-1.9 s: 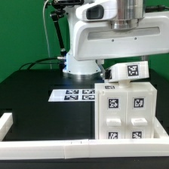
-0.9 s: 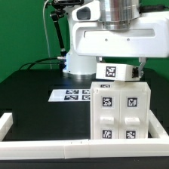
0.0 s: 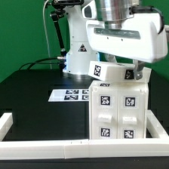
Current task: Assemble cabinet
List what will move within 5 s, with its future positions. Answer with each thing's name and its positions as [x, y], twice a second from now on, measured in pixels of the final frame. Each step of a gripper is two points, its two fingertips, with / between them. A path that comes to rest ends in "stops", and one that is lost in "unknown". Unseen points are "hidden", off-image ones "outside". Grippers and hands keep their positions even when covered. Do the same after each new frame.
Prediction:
white cabinet top block: [120, 72] [124, 73] [127, 73] [126, 73] [125, 73] stops
white cabinet body with doors: [118, 111] [121, 111] [123, 111] stops
gripper: [117, 73]/[135, 78] [127, 73]/[136, 79] [130, 73]/[136, 79] [125, 63]/[133, 69] [123, 62]/[136, 67] [119, 58]/[149, 57] [113, 59]/[151, 54] [109, 62]/[146, 55] [112, 64]/[139, 56] [119, 66]/[129, 59] [119, 77]/[125, 69]

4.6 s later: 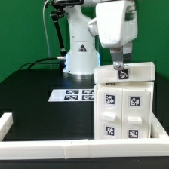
gripper: [120, 67]/[128, 61] [119, 79]/[125, 70] [118, 78]/[124, 72] [113, 78]/[130, 73] [111, 77]/[136, 74] [111, 76]/[137, 75] [116, 74]/[140, 76] [120, 74]/[138, 77] [124, 74]/[135, 78] [128, 73]/[134, 78] [128, 63]/[139, 67]

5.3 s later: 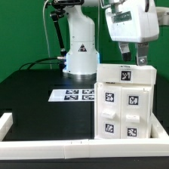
gripper: [128, 61]/[141, 64] [121, 60]/[149, 61] [117, 61]/[153, 60] [112, 62]/[149, 57] [114, 63]/[144, 57] [122, 67]/[135, 60] [125, 75]/[128, 66] [124, 75]/[127, 69] [120, 75]/[132, 69] [115, 74]/[135, 71] [113, 73]/[138, 71]

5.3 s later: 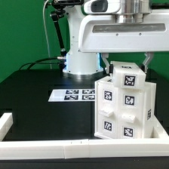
white cabinet top block: [128, 74] [129, 73] [130, 73] [132, 73] [133, 73] [134, 74] stops
white cabinet body with doors: [125, 110] [127, 109] [129, 109] [130, 109] [132, 109] [133, 109] stops
gripper: [113, 73]/[139, 72] [119, 70]/[143, 72] [122, 70]/[141, 73] [125, 70]/[136, 74] [131, 69]/[134, 74] [133, 64]/[138, 70] [133, 61]/[141, 66] [122, 64]/[153, 66] [117, 67]/[156, 65] [119, 65]/[156, 60] [122, 67]/[149, 60]

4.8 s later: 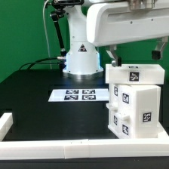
white cabinet top block: [135, 74] [135, 74] [135, 74] [135, 74] [132, 74] [129, 75] [131, 75] [133, 75] [136, 75] [139, 75] [144, 74]
white cabinet body with doors: [134, 109] [134, 109] [134, 109] [134, 109] [132, 109] [130, 110] [131, 110] [133, 110] [136, 109] [140, 109] [143, 109]
gripper: [120, 65]/[153, 60] [127, 68]/[142, 60] [138, 71]/[136, 62] [136, 77]/[132, 67] [133, 77]/[132, 70] [123, 77]/[134, 71] [121, 76]/[142, 73] [120, 75]/[145, 74] [122, 73]/[147, 76] [129, 73]/[151, 77] [137, 71]/[151, 77]

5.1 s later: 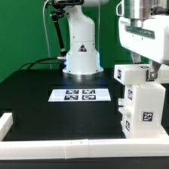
white cabinet top block: [145, 74] [141, 75] stops
white cabinet body with doors: [143, 109] [140, 109] stops
gripper: [139, 71]/[151, 77] [139, 70]/[153, 78] [139, 60]/[156, 67] [136, 63]/[163, 68] [132, 63]/outside [131, 65]/[167, 62] [133, 67]/[162, 61] [139, 68]/[150, 60] [146, 70]/[139, 63] [145, 76]/[133, 69] [142, 76]/[134, 70]

